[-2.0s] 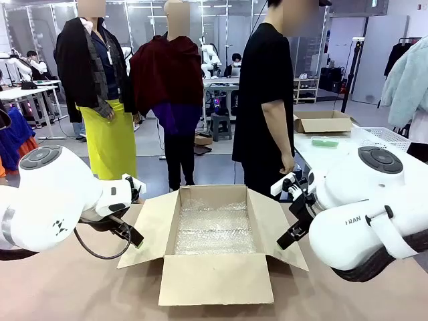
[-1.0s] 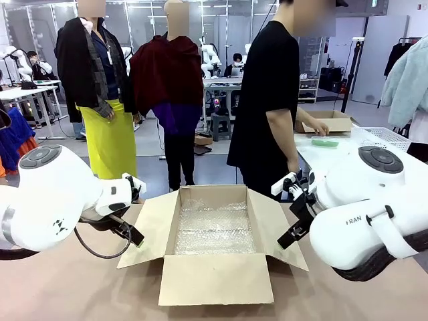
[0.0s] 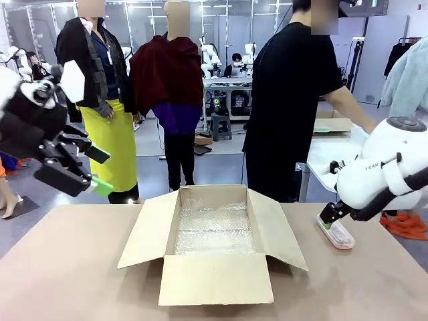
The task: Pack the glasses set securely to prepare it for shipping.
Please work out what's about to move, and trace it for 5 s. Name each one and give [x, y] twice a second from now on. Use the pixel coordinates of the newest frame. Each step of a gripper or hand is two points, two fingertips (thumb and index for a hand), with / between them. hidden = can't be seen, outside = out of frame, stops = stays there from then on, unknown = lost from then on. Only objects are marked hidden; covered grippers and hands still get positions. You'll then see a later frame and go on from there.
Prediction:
pink glasses case: [336, 231] [336, 231] [336, 231] [336, 231] [336, 232] [338, 232] [336, 213] [305, 197] [270, 186] [228, 195] [220, 210]
green glasses case: [318, 130] [317, 126] [316, 122] [315, 118] [314, 112] [308, 113] [309, 112] hidden hidden hidden hidden
hand on the left: [377, 135]/[383, 140] [358, 129]/[364, 134] [340, 123]/[345, 128] [324, 118]/[329, 123] [317, 118]/[322, 122] [307, 116]/[312, 121] [307, 110]/[312, 116] outside outside outside outside
hand on the right: outside outside outside [311, 113]/[322, 113] [302, 107]/[314, 104] [298, 106]/[307, 104] [301, 108]/[310, 107] outside outside outside outside
robot's left gripper: [110, 192]/[109, 161] [109, 186]/[110, 150] [110, 189]/[112, 153] stops
robot's right gripper: [352, 220]/[326, 227] [352, 224]/[326, 228] [348, 226]/[322, 228] [348, 231]/[321, 232] [346, 232]/[323, 232] [340, 232]/[327, 232] [339, 214]/[321, 215] [326, 191]/[311, 196] [270, 181]/[264, 191] [224, 193]/[221, 204] [216, 213]/[215, 224]

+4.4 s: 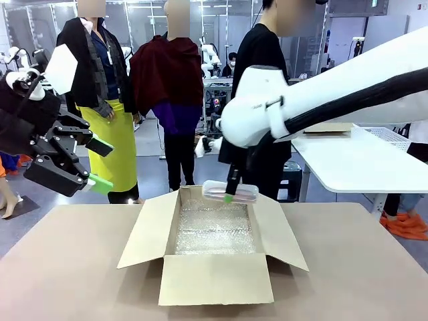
pink glasses case: [230, 192] [222, 207] [216, 220] stops
clear bubble wrap sheet: hidden hidden hidden hidden hidden hidden hidden hidden [324, 164] [320, 150] [316, 133]
hand on the left: outside outside outside outside [311, 222]/[324, 225] [322, 192]/[330, 192] [328, 182]/[335, 184] [334, 177]/[340, 182] [340, 172]/[345, 180] [335, 151]/[340, 158] [328, 125]/[333, 132]
hand on the right: outside outside outside outside outside outside outside outside [319, 153]/[324, 156] [314, 136]/[319, 136] [308, 114]/[312, 111]
robot's right gripper: [230, 189]/[227, 201] [217, 210]/[215, 221] [217, 212]/[214, 226] [218, 208]/[215, 223] [218, 209]/[215, 224] [218, 209]/[215, 224] [225, 195]/[219, 208] [259, 190]/[246, 199] [329, 192]/[308, 199] [382, 190]/[352, 198] [381, 191]/[351, 198]

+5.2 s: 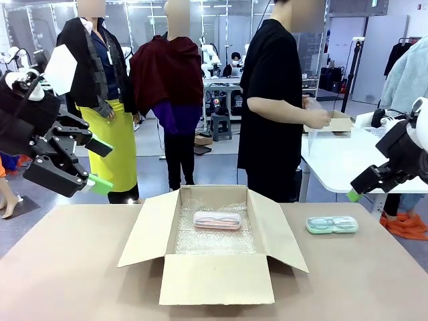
open brown cardboard box: [324, 122] [324, 122] [324, 122] [324, 122] [324, 122] [324, 122] [323, 121] [321, 131] [323, 138] [325, 140] [326, 140]
clear bubble wrap sheet: [314, 126] [318, 139] [321, 149] [321, 151] [321, 152] [320, 152] hidden hidden [348, 97] [331, 97] [322, 114]
hand on the left: [326, 114]/[330, 121] [334, 138]/[339, 144] [342, 154]/[347, 159] [346, 159]/[350, 164] [338, 160]/[342, 166] [330, 155]/[332, 162] outside outside [356, 80]/[360, 87] [343, 73]/[348, 78] [348, 106]/[353, 110]
hand on the right: [305, 106]/[310, 101] [315, 123]/[322, 122] [323, 135]/[331, 137] [327, 137]/[333, 140] [326, 128]/[332, 124] outside outside [298, 128]/[304, 123] [297, 131]/[303, 127] [304, 125]/[314, 123] outside
robot's right gripper: [381, 191]/[351, 198] [381, 191]/[351, 198] [374, 189]/[361, 207] [358, 183]/[378, 209] [354, 182]/[373, 207] [335, 182]/[348, 200] [333, 174]/[344, 190] [337, 183]/[350, 197] [334, 195]/[346, 209] [330, 211]/[342, 225] [325, 215]/[335, 231]

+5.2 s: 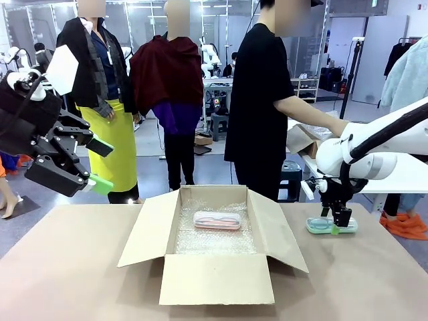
green glasses case: [332, 225] [332, 226] [335, 218] [346, 186] [312, 175] [266, 179] [232, 200] [221, 221] [219, 235] [219, 243] [219, 243]
open brown cardboard box: [326, 140] [326, 140] [328, 141] [332, 141] stops
clear bubble wrap sheet: [322, 126] [326, 132] [329, 134] hidden hidden [328, 136] [326, 136] hidden hidden hidden hidden
hand on the left: [356, 130]/[361, 135] [340, 126]/[348, 130] [329, 137]/[332, 142] [325, 136]/[328, 142] [324, 136]/[327, 142] [323, 136]/[326, 142] outside outside outside outside [274, 177]/[261, 181]
robot's right gripper: [324, 218]/[334, 233] [325, 225]/[331, 236] [326, 225]/[330, 233] [336, 191]/[343, 200] [322, 163]/[328, 173] [255, 180]/[256, 190] [226, 201]/[224, 212] [216, 221]/[212, 232] [217, 234]/[212, 251] [218, 229]/[213, 246] [218, 231]/[213, 248]

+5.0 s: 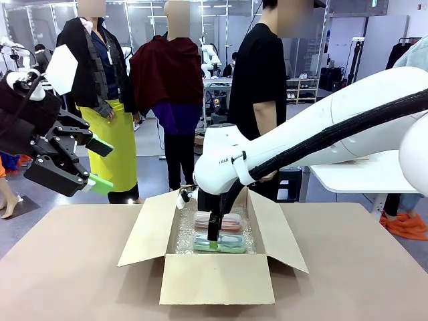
hand on the left: [274, 177]/[261, 181] [287, 178]/[278, 181] [286, 183]/[276, 188] [287, 185]/[275, 189] [284, 189]/[272, 193] [284, 187]/[272, 191] [286, 181]/[276, 185] [287, 178]/[277, 182] [286, 176]/[275, 180] [285, 175]/[275, 178] [282, 174]/[272, 177]
robot's right gripper: [218, 231]/[213, 248] [217, 230]/[212, 247] [217, 229]/[212, 246] [231, 202]/[223, 217] [305, 204]/[290, 214] [385, 198]/[366, 202] [390, 195]/[372, 200] stops

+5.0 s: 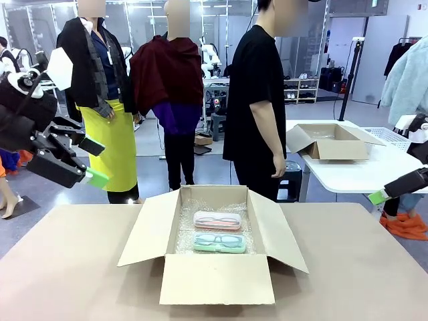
robot's left gripper: [106, 182]/[103, 152] [99, 160]/[91, 153] [97, 170]/[84, 180] [103, 191]/[92, 209] [108, 198]/[99, 219] [108, 199]/[99, 219] [121, 212]/[114, 232] [132, 218]/[128, 240] [144, 228]/[144, 232] [140, 226]/[140, 227] [137, 224]/[138, 225]

